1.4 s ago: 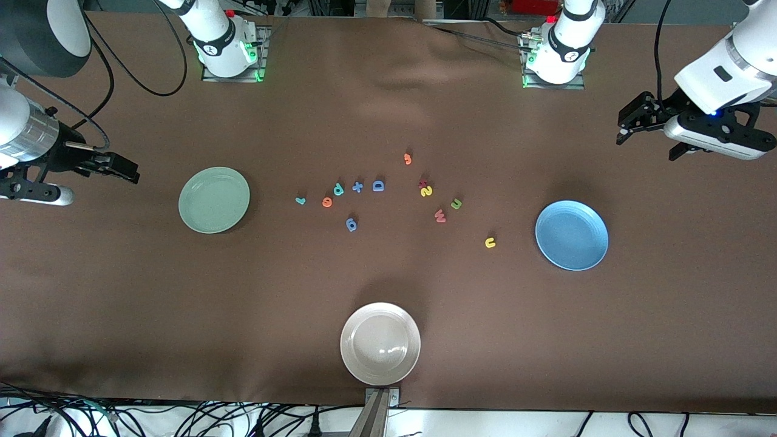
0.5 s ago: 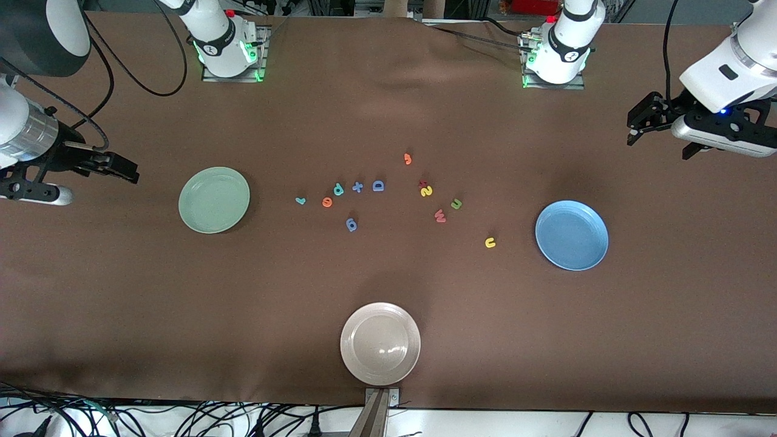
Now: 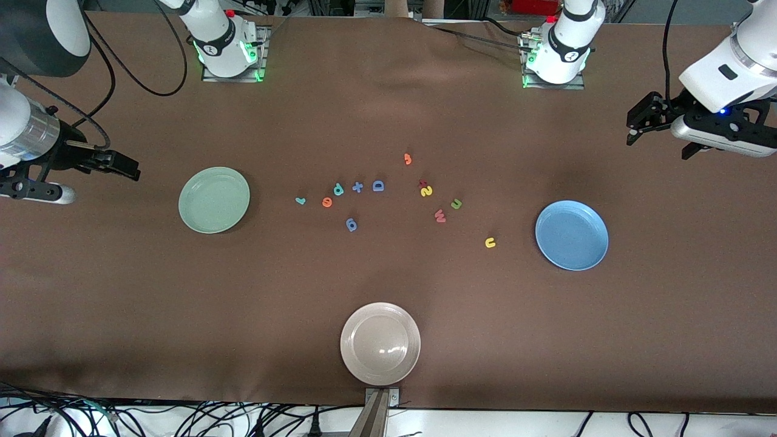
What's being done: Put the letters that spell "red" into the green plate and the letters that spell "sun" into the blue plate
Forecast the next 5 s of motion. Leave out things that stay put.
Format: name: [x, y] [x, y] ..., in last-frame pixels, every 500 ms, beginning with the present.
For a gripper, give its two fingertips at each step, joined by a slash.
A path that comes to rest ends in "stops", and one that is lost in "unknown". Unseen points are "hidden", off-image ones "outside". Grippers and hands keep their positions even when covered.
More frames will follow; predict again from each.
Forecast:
robot's left gripper: [630, 141]/[681, 154] [632, 141]/[683, 154] [637, 142]/[687, 154] [637, 142]/[687, 154] [636, 142]/[687, 154] [636, 141]/[687, 153] [636, 141]/[687, 153] [636, 141]/[687, 153] [636, 141]/[687, 153] [635, 140]/[685, 152] [602, 158]/[647, 172]
robot's right gripper: [93, 171]/[137, 177] [94, 171]/[137, 177] [94, 172]/[138, 178] [95, 172]/[138, 178] [94, 172]/[138, 178] [94, 172]/[138, 178] [95, 172]/[138, 178] [94, 172]/[138, 178] [93, 172]/[137, 178] [93, 172]/[137, 178] [126, 175]/[170, 178]

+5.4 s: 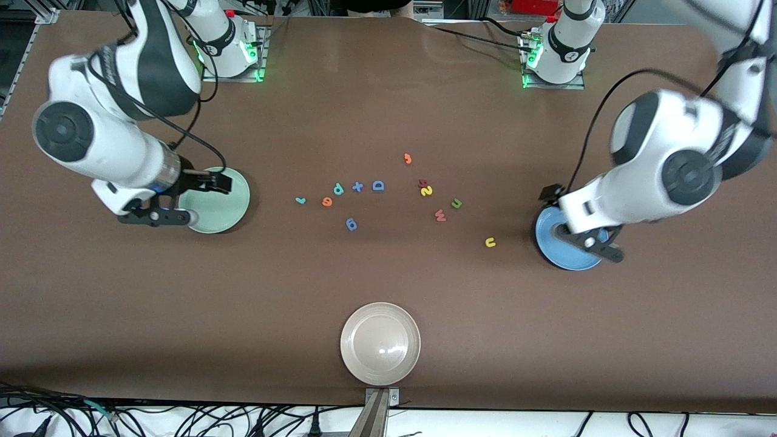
robot's left gripper: [546, 204]/[583, 221] [503, 242]/[535, 258] [479, 240]/[506, 256] [479, 236]/[502, 249] [478, 235]/[497, 246] [483, 238]/[492, 243] [487, 238]/[496, 244] [540, 241]/[550, 247] [573, 239]/[582, 246] [563, 234]/[584, 249] [528, 224]/[554, 244]
robot's right gripper: [185, 189]/[225, 191] [238, 202]/[274, 203] [263, 195]/[296, 195] [273, 196]/[304, 196] [287, 198]/[315, 200] [291, 199]/[312, 200] [294, 199]/[308, 200] [295, 200]/[305, 200] [268, 206]/[278, 207] [210, 201]/[221, 203] [216, 192]/[226, 194]

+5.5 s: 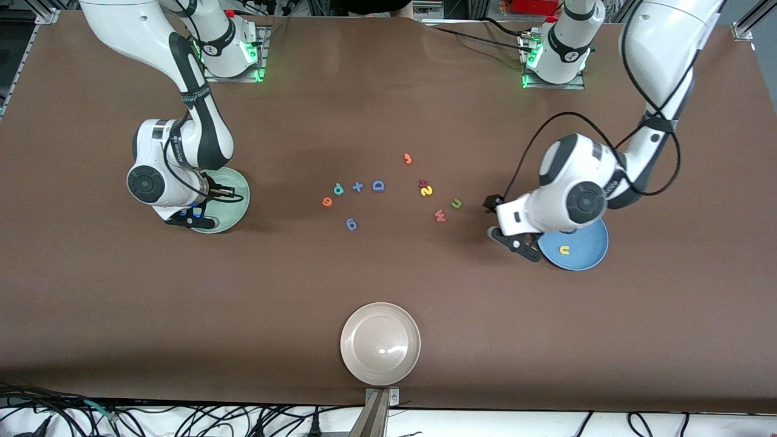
green letter u: [455, 204] [455, 204] hidden hidden hidden hidden hidden hidden hidden hidden [561, 240]
robot's left gripper: [487, 209]/[515, 226] [461, 194]/[489, 209] [450, 192]/[478, 206] [446, 197]/[471, 209] [451, 202]/[463, 207] [453, 202]/[462, 207] [479, 210]/[489, 215] [552, 232]/[560, 239] [557, 228]/[575, 243] [529, 223]/[552, 248] [477, 200]/[488, 231]
robot's right gripper: [217, 191]/[227, 192] [208, 191]/[234, 194] [227, 200]/[259, 204] [270, 199]/[301, 207] [299, 201]/[329, 209] [306, 200]/[334, 207] [316, 201]/[337, 206] [320, 203]/[329, 205] [279, 211]/[289, 213] [204, 208]/[215, 210] [195, 200]/[204, 201]

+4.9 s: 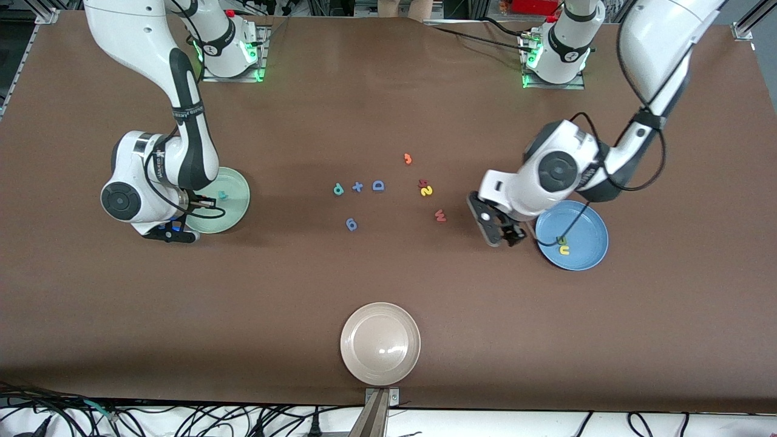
robot's left gripper: [487, 206]/[502, 236] [445, 179]/[442, 209] [438, 182]/[424, 207] [438, 182]/[421, 205] [434, 182]/[418, 200] [431, 187]/[418, 201] [432, 190]/[419, 203] [428, 194]/[420, 201] [432, 197]/[425, 205] [440, 204]/[432, 212] [465, 219]/[459, 230]
robot's right gripper: [198, 201]/[208, 202] [189, 201]/[198, 201] [198, 201]/[207, 202] [190, 204]/[214, 206] [194, 203]/[226, 208] [233, 197]/[265, 207] [273, 184]/[301, 201] [286, 181]/[313, 200] [286, 182]/[313, 200] [291, 182]/[318, 200] [320, 180]/[346, 197]

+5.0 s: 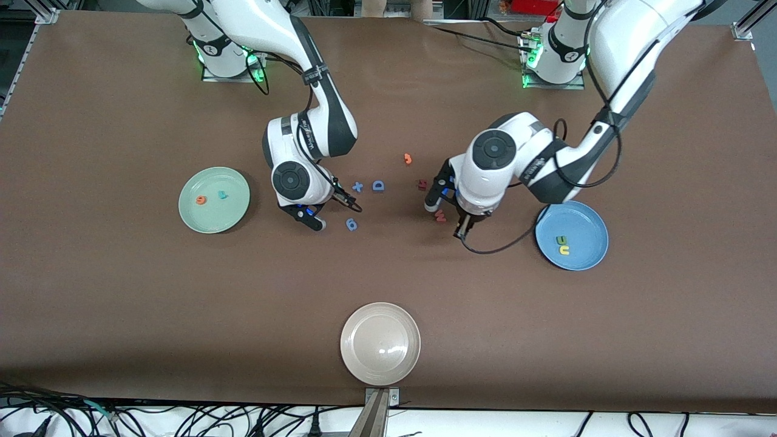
robot's left gripper: [468, 221]/[462, 232] [532, 243]/[531, 256] [570, 244]/[571, 257] [573, 232]/[573, 244] [570, 228]/[570, 240] [570, 228]/[569, 240] [570, 228]/[569, 240] [569, 227]/[569, 240] [569, 227]/[568, 239] [567, 226]/[566, 238] [568, 221]/[566, 242]
robot's right gripper: [320, 180]/[347, 197] [326, 180]/[351, 196] [328, 182]/[350, 195] [330, 184]/[350, 195] [331, 184]/[350, 196] [330, 187]/[344, 195] [330, 189]/[338, 194] [310, 202]/[312, 202] [286, 203]/[287, 204] [295, 200]/[303, 204] [309, 192]/[338, 205]

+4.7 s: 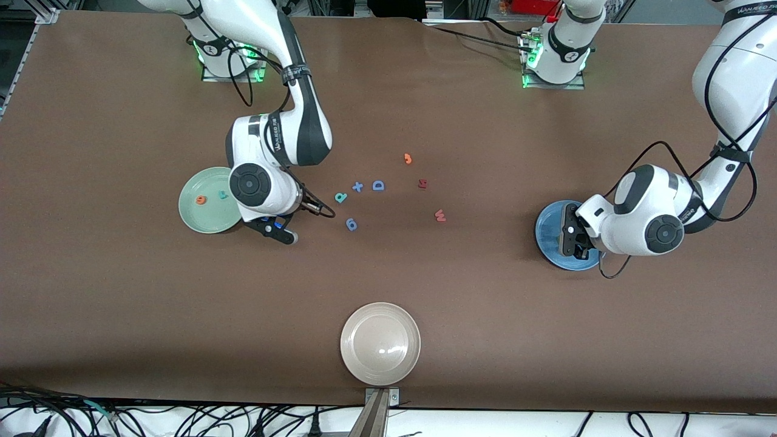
robot's left gripper: [567, 226]/[566, 238] [569, 217]/[567, 245] [569, 217]/[567, 249] [556, 210]/[559, 244] [564, 205]/[575, 241] [579, 175]/[603, 211] [612, 167]/[648, 197] [623, 150]/[669, 163] [623, 145]/[669, 156] stops
robot's right gripper: [296, 198]/[312, 205] [317, 191]/[345, 205] [324, 191]/[351, 203] [329, 192]/[349, 202] [335, 195]/[343, 199] [328, 198]/[336, 202] [289, 205]/[298, 209] [247, 202]/[257, 205] [214, 187]/[223, 188] [216, 179]/[225, 179] [212, 179]/[231, 180]

